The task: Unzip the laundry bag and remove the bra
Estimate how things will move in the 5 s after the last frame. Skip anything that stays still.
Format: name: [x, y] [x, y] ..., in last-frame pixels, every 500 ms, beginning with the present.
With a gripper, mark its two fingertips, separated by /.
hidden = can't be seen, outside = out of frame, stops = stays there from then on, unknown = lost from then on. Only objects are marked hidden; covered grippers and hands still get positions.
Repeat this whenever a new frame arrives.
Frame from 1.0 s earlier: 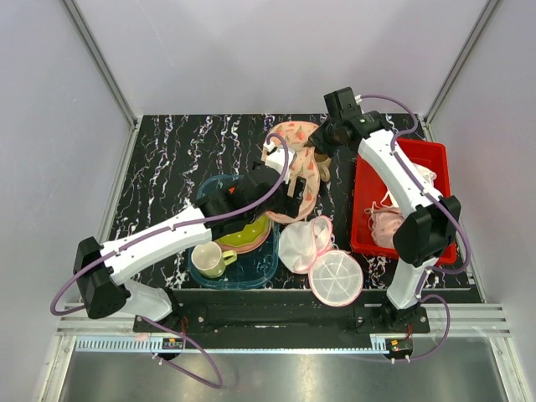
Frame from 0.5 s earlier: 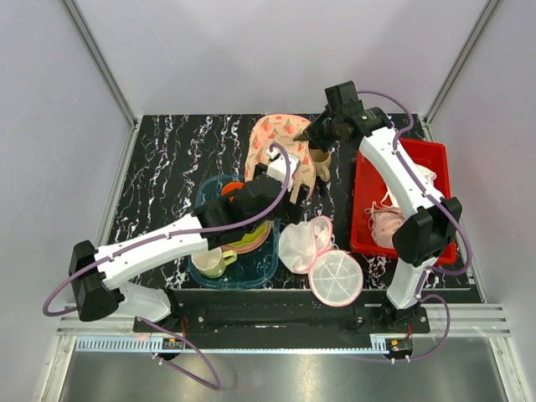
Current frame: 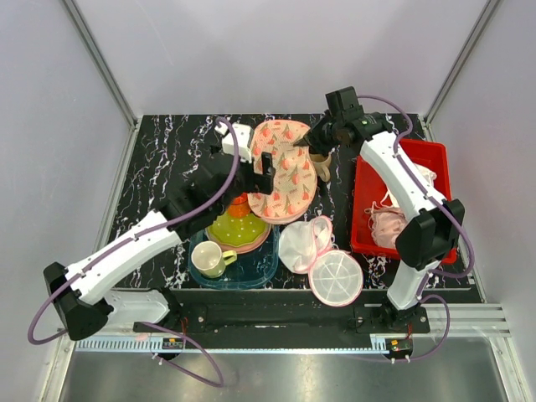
peach floral laundry bag: [282, 171] [289, 183] [273, 191] [249, 207] [249, 208] [249, 208] [249, 208] [249, 208] [249, 208] [251, 206] [253, 205]
robot's left gripper: [243, 163]/[275, 170] [238, 169]/[266, 173] [209, 175]/[237, 174] [204, 178]/[233, 176] [227, 184]/[256, 185] [255, 203]/[281, 208] [267, 199]/[268, 199] [259, 192]/[276, 195] [265, 200]/[274, 202] [259, 183]/[259, 183] [246, 176]/[246, 176]
robot's right gripper: [297, 147]/[297, 147] [299, 159]/[299, 159] [279, 166]/[279, 166] [270, 171]/[290, 181] [292, 185]/[309, 192] [319, 187]/[339, 198] [305, 198]/[322, 208] [287, 200]/[303, 208] [293, 206]/[309, 215] [275, 207]/[290, 215] [272, 205]/[283, 210]

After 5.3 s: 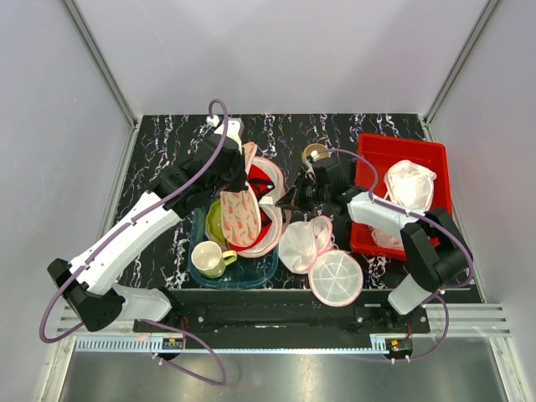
peach floral laundry bag: [253, 204] [257, 191] [260, 194] [261, 203] [262, 203] [262, 203] [262, 203] [261, 188] [227, 137] [182, 150] [174, 167]
red bra with black straps: [253, 206] [262, 196] [267, 197] [267, 204] [266, 206] [288, 182] [352, 174] [391, 189] stops
robot's left gripper: [245, 176]/[245, 176] [221, 159]/[221, 159] [214, 181]/[214, 181] [221, 183]/[221, 183] [224, 182]/[224, 182] [224, 181]/[224, 181] [223, 181]/[223, 181] [225, 170]/[225, 170] [210, 84]/[210, 84] [131, 100]/[146, 89] [152, 152]/[175, 137]
robot's right gripper: [278, 205]/[278, 205] [288, 185]/[288, 185] [290, 194]/[305, 199] [266, 181]/[291, 184] [265, 192]/[280, 193] [285, 171]/[285, 171] [383, 132]/[383, 132] [386, 179]/[411, 195] [384, 162]/[409, 180] [378, 167]/[402, 184] [371, 174]/[394, 190]

